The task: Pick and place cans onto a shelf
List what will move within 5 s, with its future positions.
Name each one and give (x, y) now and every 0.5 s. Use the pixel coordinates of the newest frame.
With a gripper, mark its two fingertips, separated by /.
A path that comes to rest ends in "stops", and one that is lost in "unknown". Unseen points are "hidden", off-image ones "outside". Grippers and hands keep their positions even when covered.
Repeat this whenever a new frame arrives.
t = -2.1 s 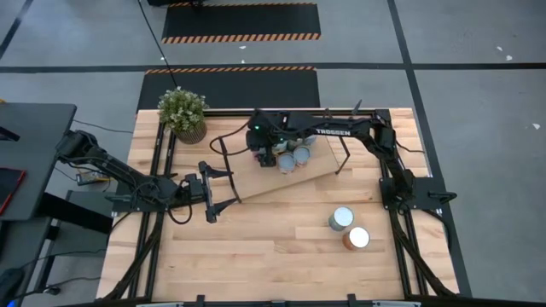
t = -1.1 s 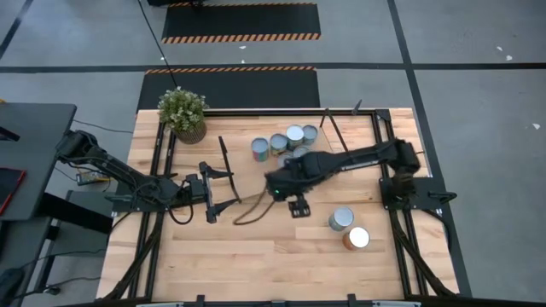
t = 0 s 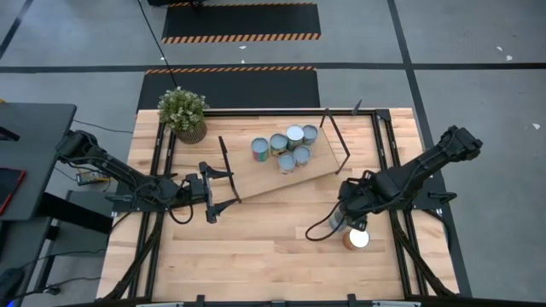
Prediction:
tall pale green can: (340, 219) (340, 219) (340, 219) (333, 216) (326, 214) (319, 210) (313, 207) (293, 202) (265, 186) hidden hidden
robot's right gripper: (352, 213)/(358, 195) (361, 211)/(366, 192) (363, 215)/(368, 196) (352, 221)/(353, 199) (332, 219)/(331, 198) (317, 218)/(316, 197) (316, 217)/(314, 198) (297, 212)/(295, 192) (265, 201)/(260, 183) (256, 188)/(250, 171) (259, 183)/(254, 165)

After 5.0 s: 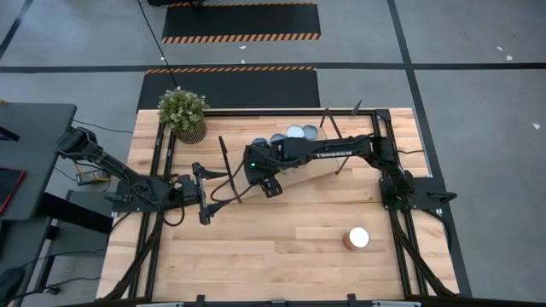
robot's right gripper: (259, 183)/(254, 165) (269, 177)/(265, 159) (275, 183)/(271, 165) (265, 185)/(261, 167) (251, 182)/(248, 163) (255, 182)/(251, 164) (253, 182)/(248, 161) (286, 176)/(284, 156) (309, 174)/(308, 155) (317, 168)/(316, 150) (308, 172)/(305, 155)

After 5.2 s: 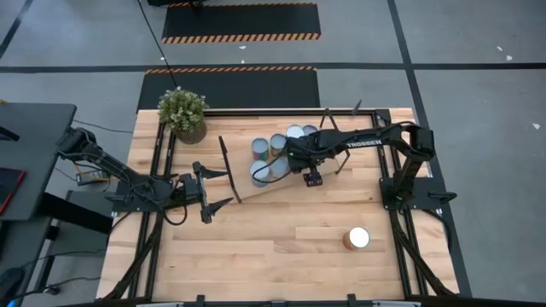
tall orange can: (356, 239) (356, 239) (356, 239) (356, 239) (356, 239) (356, 239) (356, 239) (356, 239) (341, 228) (309, 185) (291, 166)
robot's left gripper: (228, 173)/(234, 197) (228, 173)/(234, 197) (228, 173)/(234, 197) (228, 173)/(234, 197) (228, 173)/(234, 197) (228, 173)/(234, 197) (229, 175)/(234, 200) (229, 175)/(234, 200) (225, 170)/(232, 195) (216, 172)/(220, 198) (218, 160)/(224, 186)
robot's right gripper: (306, 175)/(303, 158) (298, 177)/(297, 159) (297, 179)/(296, 162) (283, 183)/(280, 164) (307, 213)/(312, 194) (334, 239)/(346, 224) (342, 236)/(358, 225) (347, 244)/(366, 233) (342, 239)/(356, 229) (310, 192)/(320, 177) (300, 169)/(306, 151)

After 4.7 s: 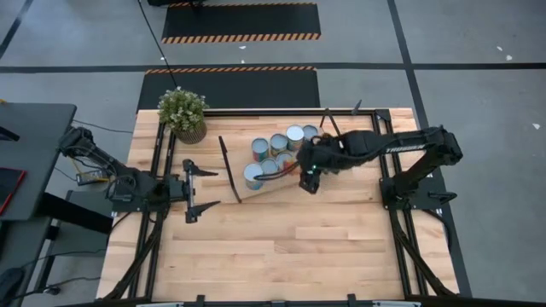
tall pale green can: (254, 177) (254, 177) (254, 177) (254, 177) (254, 174) (252, 167) (250, 159) stops
tall orange can: (294, 165) (289, 167) (275, 192) (265, 203) (257, 204) (254, 192) (252, 179) stops
robot's left gripper: (219, 175)/(221, 202) (218, 154)/(225, 178) (221, 158)/(227, 182) stops
robot's right gripper: (301, 176)/(310, 159) (298, 176)/(303, 157) (284, 201)/(289, 183) (279, 219)/(283, 200) (264, 215)/(262, 195) (265, 198)/(263, 180) (259, 188)/(259, 169) (259, 193)/(260, 174) (261, 192)/(262, 173) (259, 187)/(261, 167) (259, 180)/(263, 159)

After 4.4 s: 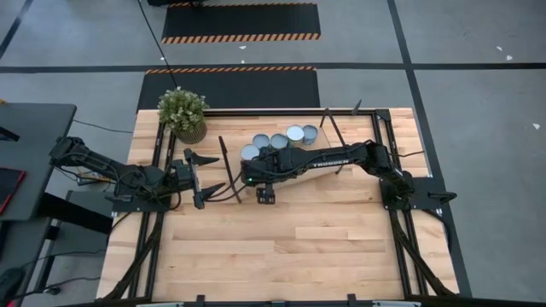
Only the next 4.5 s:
robot's left gripper: (220, 159)/(226, 183) (220, 159)/(226, 183) (218, 159)/(224, 182) (215, 165)/(218, 189) (209, 162)/(213, 186) (212, 167)/(213, 190) (214, 180)/(210, 204) (214, 176)/(213, 200) stops
robot's right gripper: (260, 188)/(261, 167) (259, 183)/(263, 162) (268, 177)/(271, 157) (272, 190)/(275, 170) (288, 197)/(291, 177) (314, 184)/(317, 165) (330, 180)/(332, 161) (333, 161)/(341, 145) stops

